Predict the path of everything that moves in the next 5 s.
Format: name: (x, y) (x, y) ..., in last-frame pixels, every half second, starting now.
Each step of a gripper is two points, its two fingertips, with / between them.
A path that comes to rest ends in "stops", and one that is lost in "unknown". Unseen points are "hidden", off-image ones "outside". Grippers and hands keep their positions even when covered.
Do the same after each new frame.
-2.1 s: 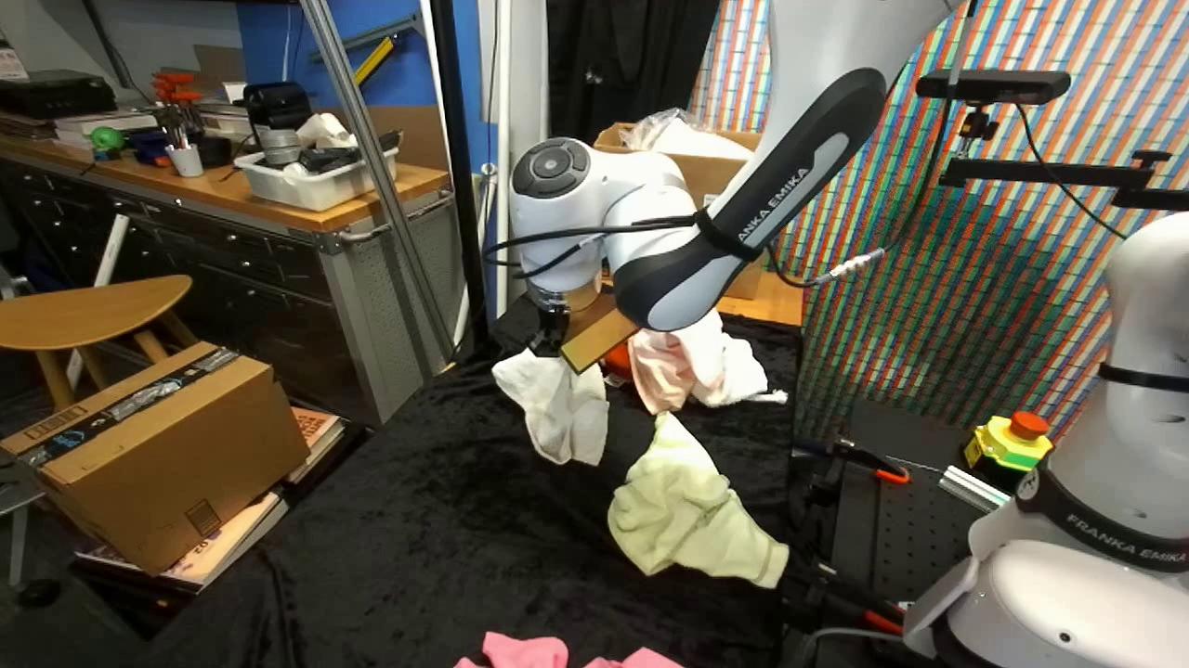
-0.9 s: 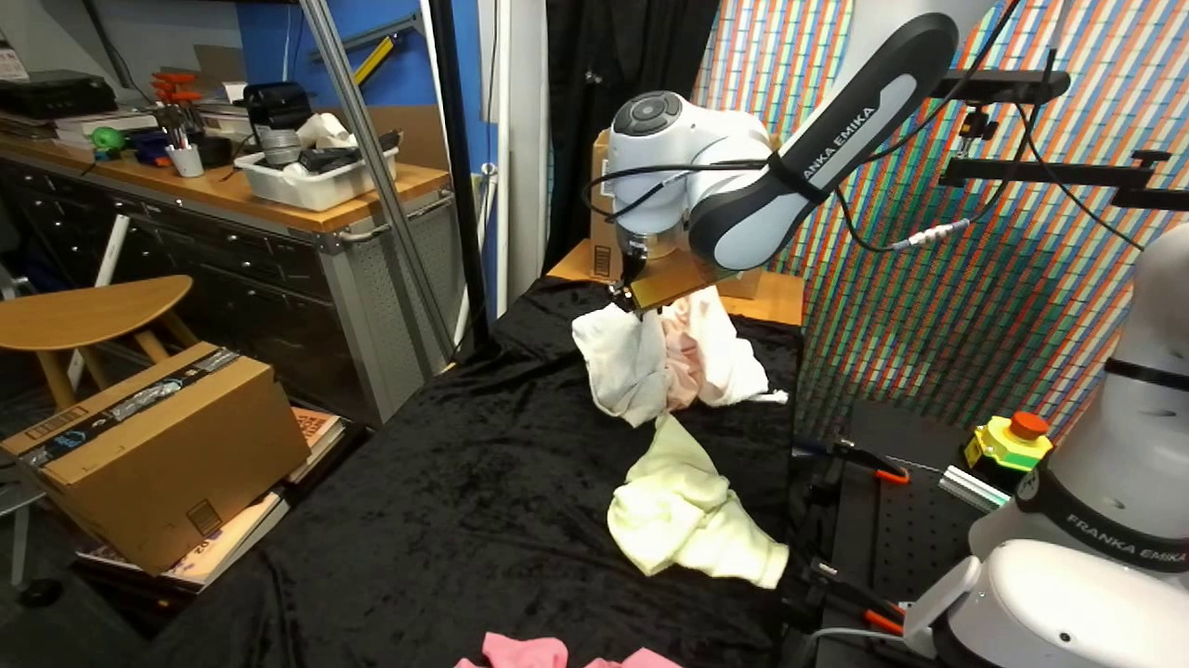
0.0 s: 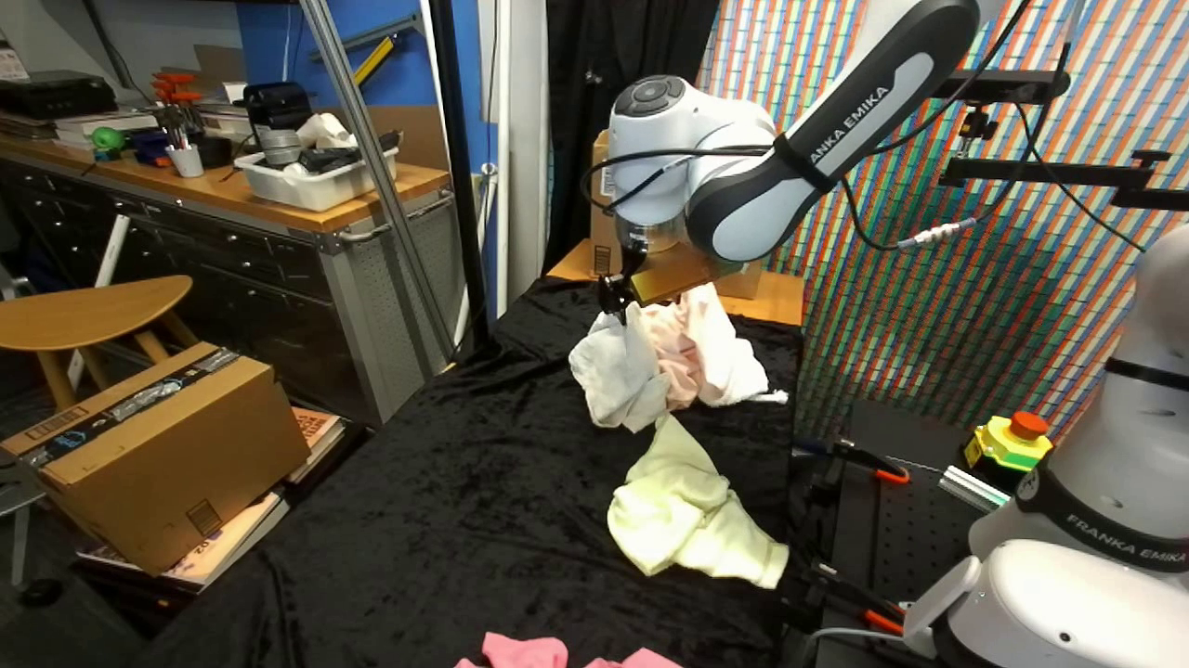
gripper: (671, 299)/(622, 318) (675, 313)/(626, 336) (691, 360)/(645, 389) (701, 415)/(654, 448) (730, 461)/(685, 498) (723, 485)/(679, 519) (713, 498)/(669, 530) (719, 513)/(680, 548) (714, 521)/(677, 558) (693, 533)/(675, 548) (685, 534)/(681, 537)

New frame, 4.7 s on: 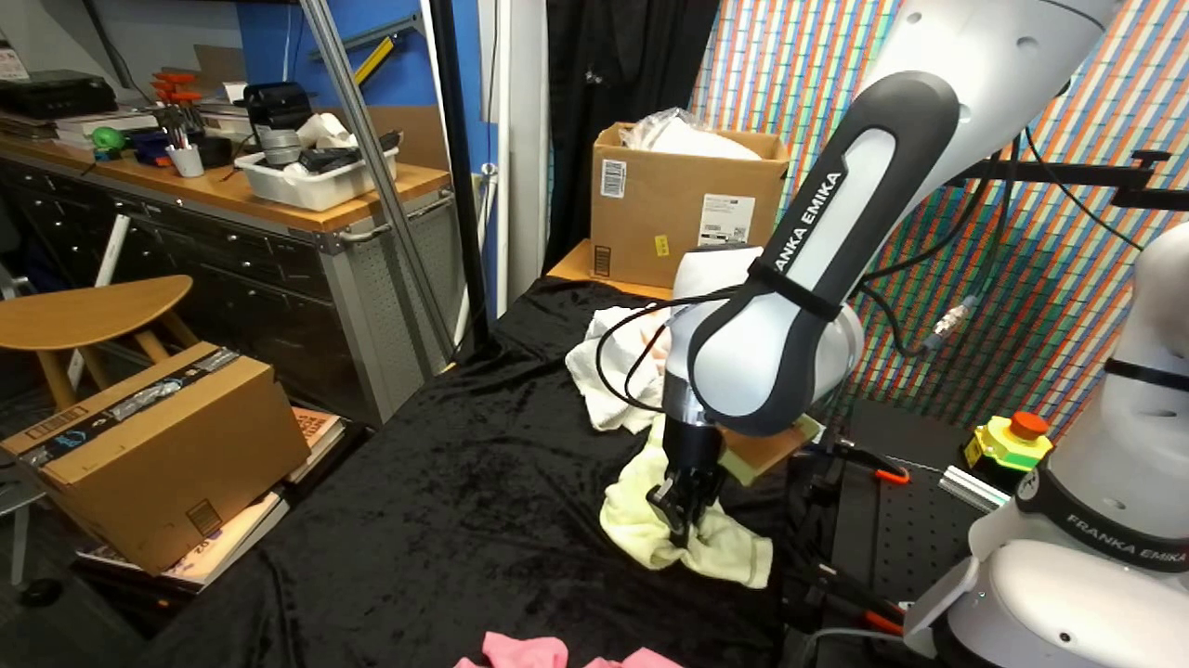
pale yellow-green cloth: (678, 514) (677, 501) (656, 462) (663, 415) (665, 385) (667, 368) (667, 377) (670, 391) (672, 405) (671, 420) (671, 442)
gripper: (685, 537)/(678, 543) (687, 518)/(682, 521) (661, 451)/(656, 452) (668, 393)/(662, 392) (675, 335)/(669, 334) (676, 319)/(670, 316) (699, 333)/(664, 321) (726, 379)/(673, 371) (747, 398)/(696, 401) (758, 422)/(712, 437) (773, 447)/(731, 470)

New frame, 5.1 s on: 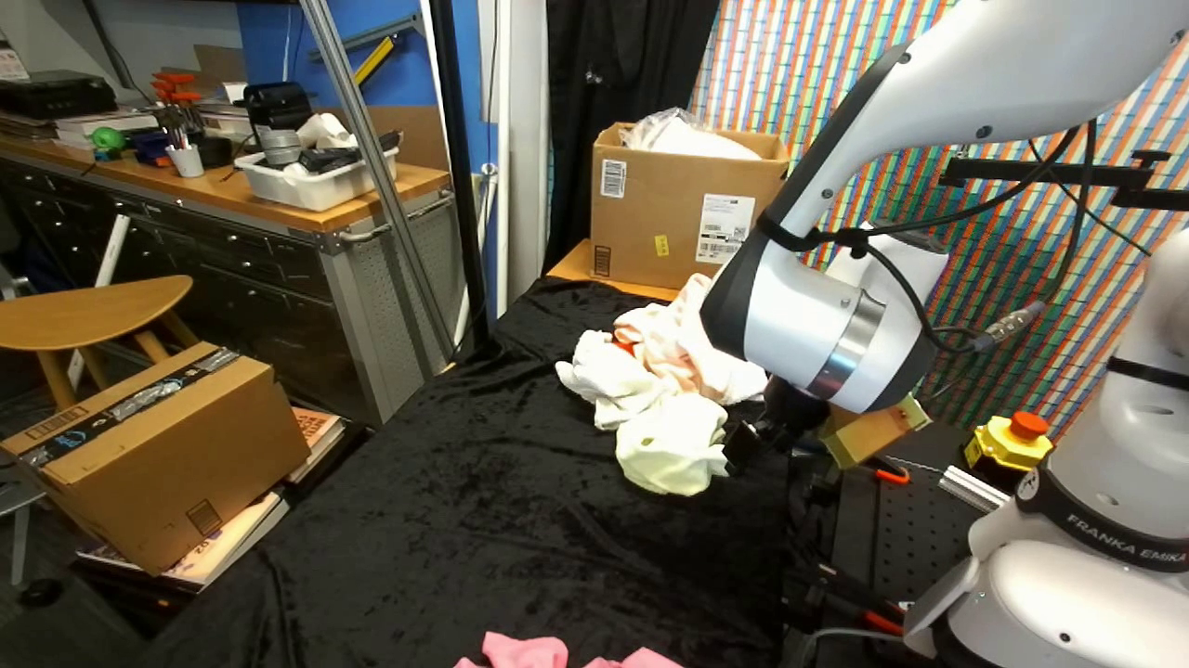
gripper: (774, 449)/(732, 472) (777, 448)/(737, 472) (768, 431)/(729, 454) (733, 404)/(696, 420) (714, 401)/(681, 422) (724, 432)/(695, 465) (735, 455)/(710, 497) (748, 492)/(731, 548) (776, 489)/(760, 553) (703, 432)/(679, 495) (665, 469)/(639, 543)

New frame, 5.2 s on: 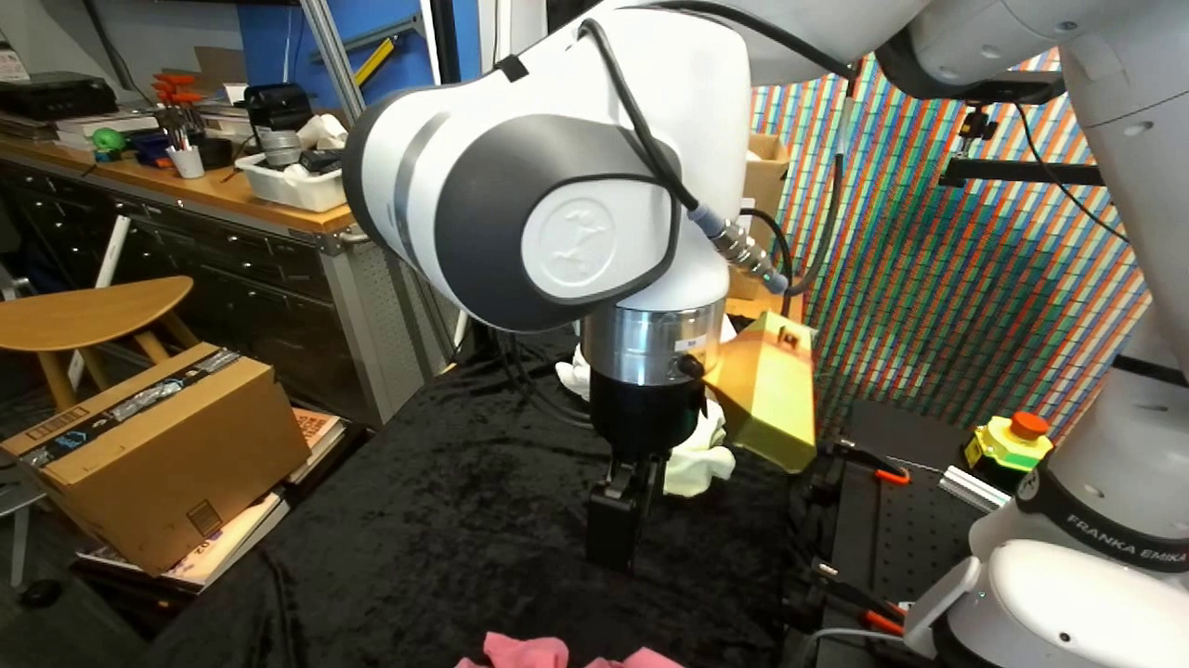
pink cloth: (557, 661) (557, 661) (557, 661) (557, 661) (557, 661) (557, 661) (562, 661) (572, 662) (595, 657) (632, 645) (640, 595)
gripper: (646, 491)/(617, 571) (612, 556)/(574, 650) (607, 631)/outside outside outside outside outside outside (594, 666)/outside (610, 596)/(609, 606) (646, 575)/(646, 586)

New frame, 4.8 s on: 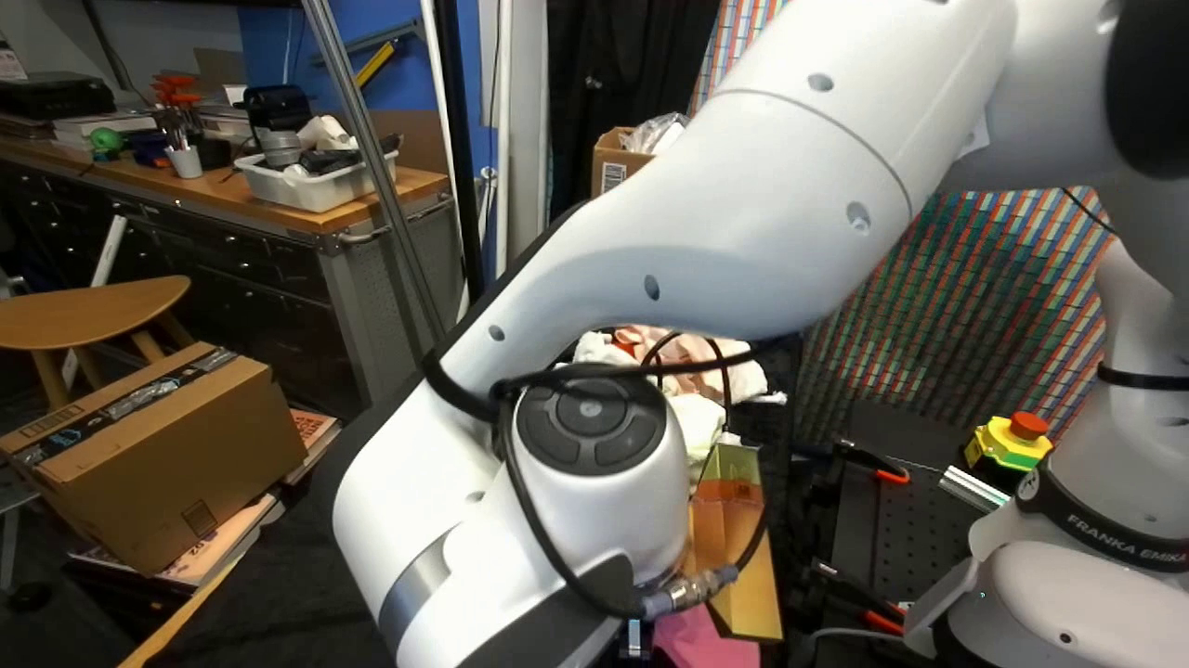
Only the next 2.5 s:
pink cloth: (648, 638) (628, 530) (609, 422) (593, 341) (596, 367) (598, 388)
gripper: (642, 589)/(642, 600) (623, 531)/(622, 541) (582, 403)/(578, 410) (595, 300)/(590, 305) (617, 255)/(592, 271) (645, 263)/(607, 292)

